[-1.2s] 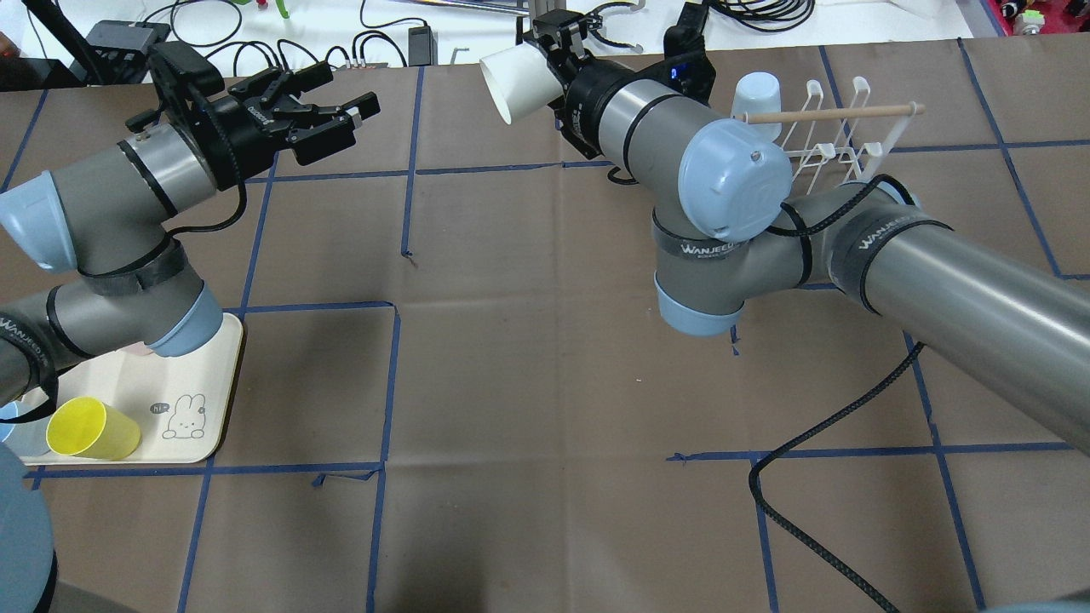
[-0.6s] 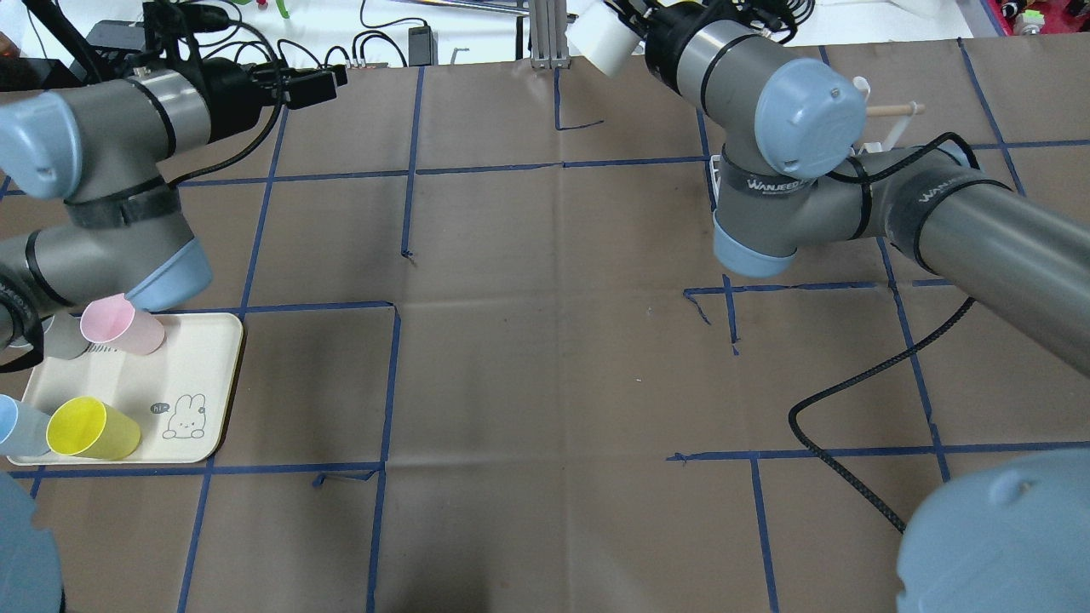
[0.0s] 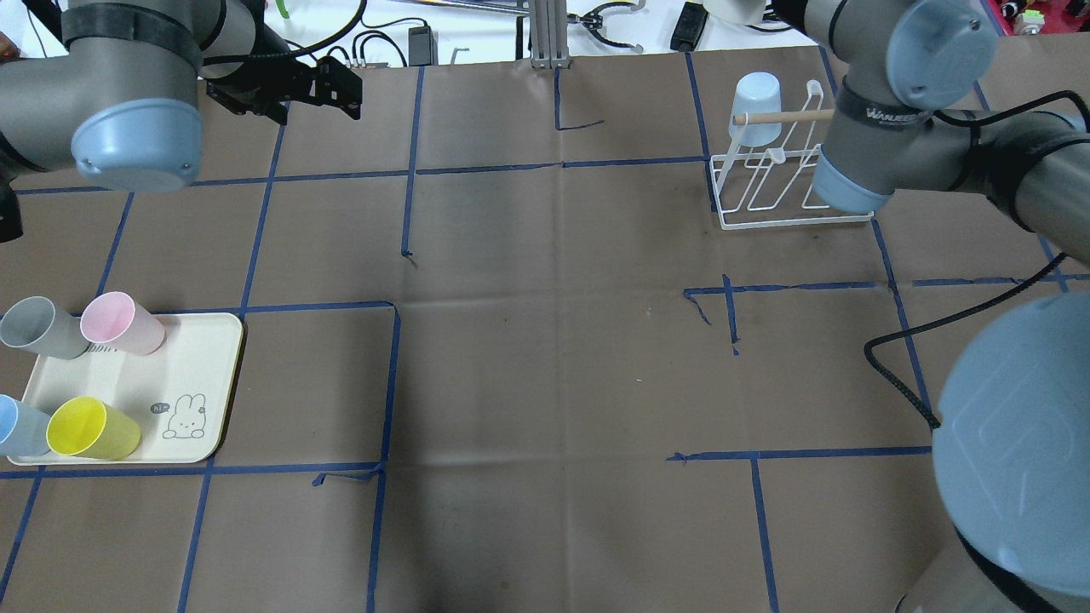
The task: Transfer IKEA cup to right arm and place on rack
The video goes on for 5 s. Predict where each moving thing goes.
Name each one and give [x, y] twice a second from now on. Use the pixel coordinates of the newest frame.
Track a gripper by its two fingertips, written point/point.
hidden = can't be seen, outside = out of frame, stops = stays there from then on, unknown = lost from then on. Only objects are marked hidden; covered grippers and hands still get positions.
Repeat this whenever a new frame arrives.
white cup: [737, 3] [819, 0] [864, 9] [870, 36] [870, 51] [866, 64] [847, 110] [845, 107] [845, 107] [845, 107] hidden
robot's left gripper: [287, 116]/[354, 110] [260, 182]/[339, 174] [244, 182]/[328, 177] [232, 177]/[314, 170] [242, 178]/[326, 175] [246, 178]/[330, 175] [246, 174]/[330, 170] [242, 173]/[327, 167] [241, 176]/[326, 166] [243, 182]/[327, 172] [243, 185]/[328, 174]
robot's right gripper: outside outside outside [851, 4]/outside [849, 28]/[891, 21] [841, 49]/[883, 42] [833, 60]/[891, 52] [839, 45]/[898, 37] [843, 22]/[906, 21] [776, 50]/[851, 43] [703, 128]/[786, 123]

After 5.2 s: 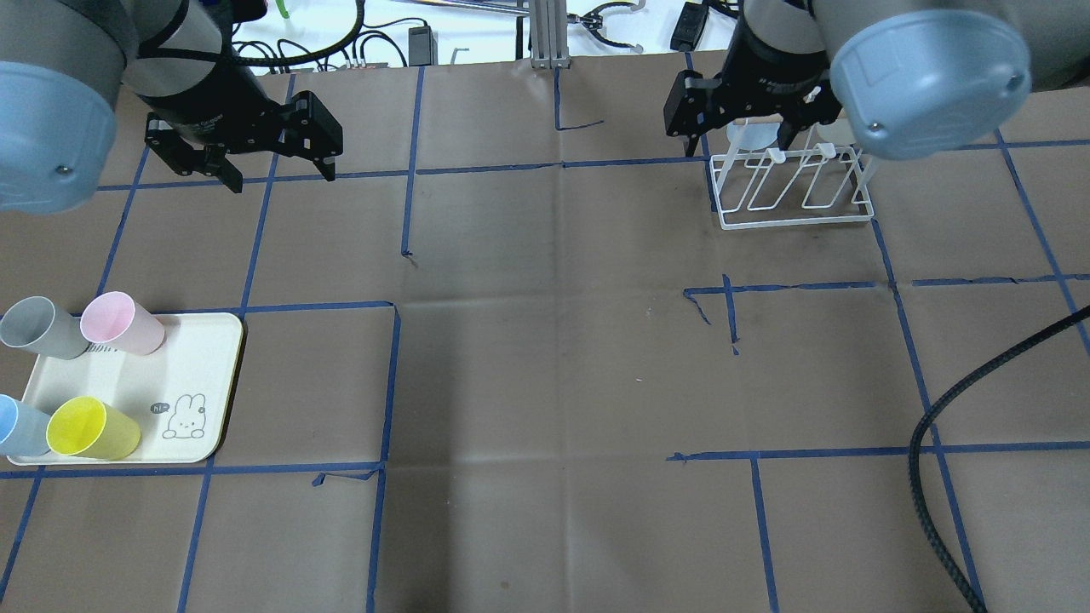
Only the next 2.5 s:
robot's right gripper: [683, 170]/[771, 163] [687, 188]/[778, 181] [724, 193]/[819, 185] [747, 218]/[841, 212] [734, 220]/[827, 216] [732, 221]/[825, 217]

